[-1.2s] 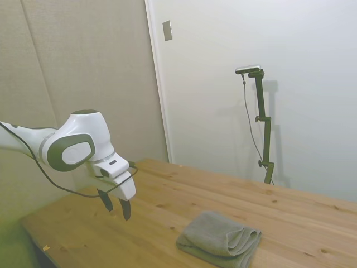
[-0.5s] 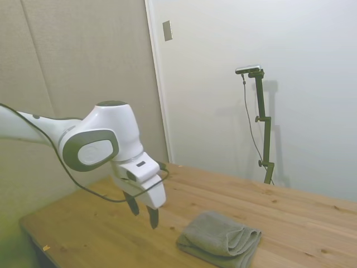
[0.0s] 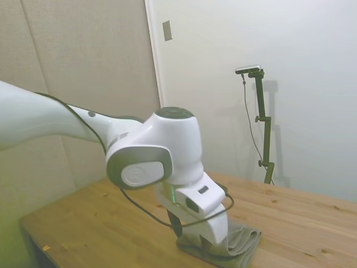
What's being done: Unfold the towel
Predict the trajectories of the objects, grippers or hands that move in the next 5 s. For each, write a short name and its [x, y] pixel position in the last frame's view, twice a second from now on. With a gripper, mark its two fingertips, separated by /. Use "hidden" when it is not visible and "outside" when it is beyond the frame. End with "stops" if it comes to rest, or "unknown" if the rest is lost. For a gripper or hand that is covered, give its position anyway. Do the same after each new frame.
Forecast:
grey towel: [219, 240] [219, 240] [219, 240] [219, 240] [219, 240] [219, 240] [219, 240] [219, 240] [219, 240] [215, 236] [211, 230]
gripper: [205, 255]/[182, 235] [214, 259]/[189, 235] outside/[208, 244] [234, 257]/[208, 234] [230, 258]/[206, 236] [230, 263]/[206, 241] [234, 264]/[211, 243] [229, 260]/[216, 248] [223, 255]/[222, 254] [217, 238]/[217, 238] [181, 206]/[181, 206]

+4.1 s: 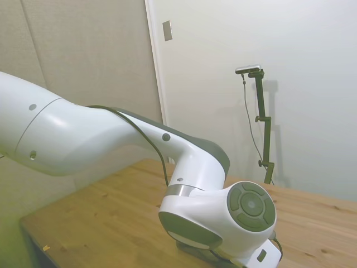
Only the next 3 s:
grey towel: [219, 240] [214, 235] [210, 229] [205, 224] [197, 222] [193, 224] [192, 227]
gripper: [223, 255]/[222, 254] [211, 230]/[211, 230] [178, 202]/[178, 202] [173, 191]/[173, 191] [158, 184]/[158, 184] [150, 191]/[150, 191] [150, 188]/[145, 186]

